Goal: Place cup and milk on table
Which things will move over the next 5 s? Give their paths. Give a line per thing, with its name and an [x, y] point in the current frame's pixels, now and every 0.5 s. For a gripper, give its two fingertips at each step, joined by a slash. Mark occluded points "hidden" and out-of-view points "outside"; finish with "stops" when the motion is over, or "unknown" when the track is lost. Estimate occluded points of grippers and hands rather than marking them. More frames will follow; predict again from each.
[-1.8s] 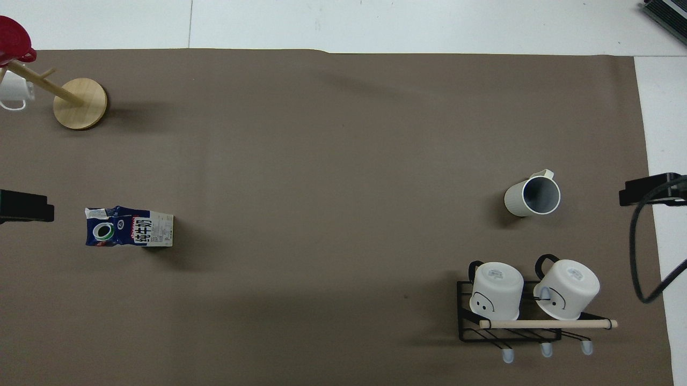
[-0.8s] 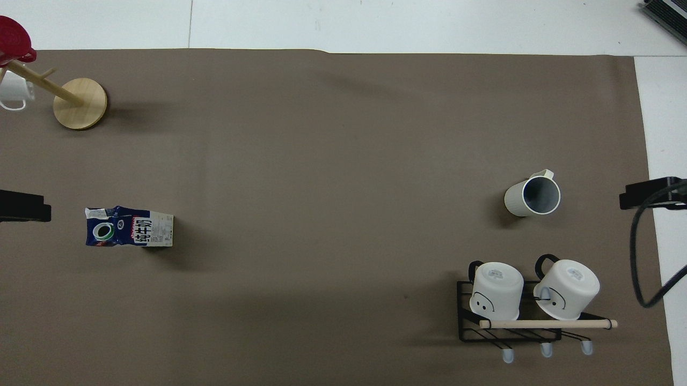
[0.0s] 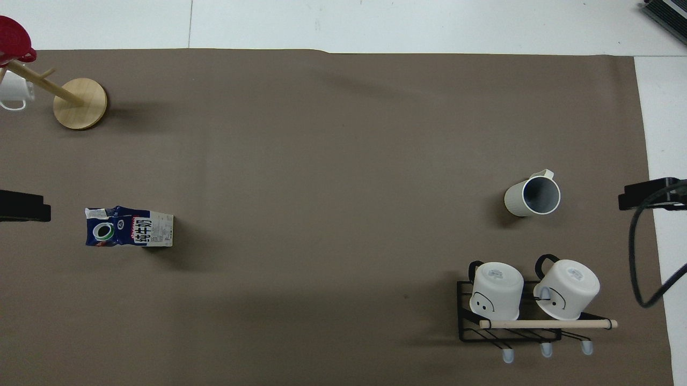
robot's right gripper: outside/[625, 201] outside/[624, 202] outside/[624, 202] [658, 195]/[598, 194] [593, 193]/[544, 194] [560, 196]/[517, 198] [543, 193]/[503, 196] [537, 198]/[502, 201] [521, 198]/[517, 198] [525, 181]/[524, 181] [464, 188]/[462, 188]

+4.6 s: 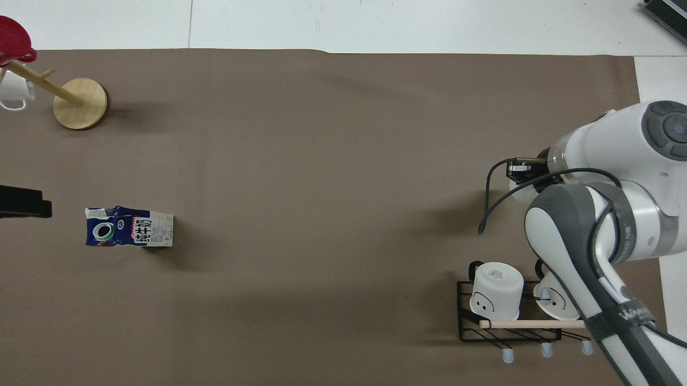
white mug with grey interior: [537, 181] hidden hidden hidden hidden hidden hidden [349, 213] stops
blue and white milk carton: [129, 227] [129, 227] [129, 227] [129, 227] [129, 227] [129, 227] [129, 227] [129, 227] [129, 227] [127, 225] [160, 224]
robot's left gripper: [43, 208]/outside [42, 208]/outside [43, 208]/outside [46, 211]/outside [88, 216]/[28, 224] [111, 227]/[57, 231] [123, 232]/[73, 234] [128, 229]/[80, 228] [125, 227]/[92, 226] [115, 221]/[93, 221] [168, 223]/[147, 224]
robot's right gripper: [522, 180]/[520, 179] [448, 194]/[446, 194] [378, 207]/[376, 207] [337, 210]/[335, 210] [326, 211]/[324, 210] [331, 213]/[329, 212] [336, 214]/[326, 211] [380, 196]/[339, 185] [449, 187]/[401, 181] [542, 178]/[488, 176] [623, 186]/[564, 184]

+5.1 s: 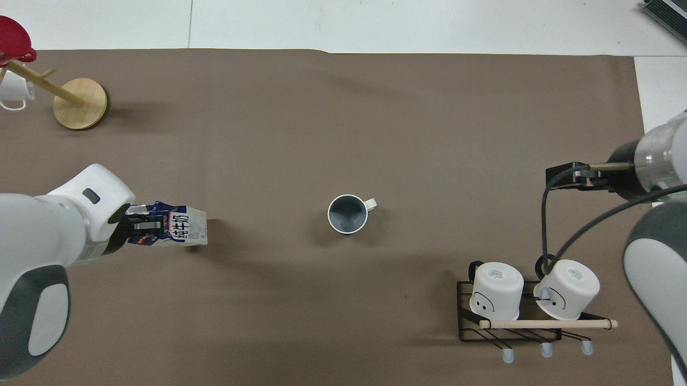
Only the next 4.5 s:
blue and white milk carton: [165, 224] [192, 225] [279, 221] [288, 226] stops
robot's left gripper: [174, 223]/[152, 224] [253, 217]/[232, 219] [274, 216]/[254, 219] [290, 222]/[269, 225] [293, 220]/[246, 228] [245, 233]/[186, 237] [90, 232]/[21, 226] [60, 217]/outside [45, 197]/outside [41, 195]/outside
robot's right gripper: [634, 187]/[575, 185] outside/[650, 186] outside/[644, 192] [686, 199]/[622, 199] [686, 203]/[622, 203] [686, 204]/[621, 204] [686, 205]/[621, 204] [686, 205]/[621, 205] outside/[628, 201] outside/[626, 200]

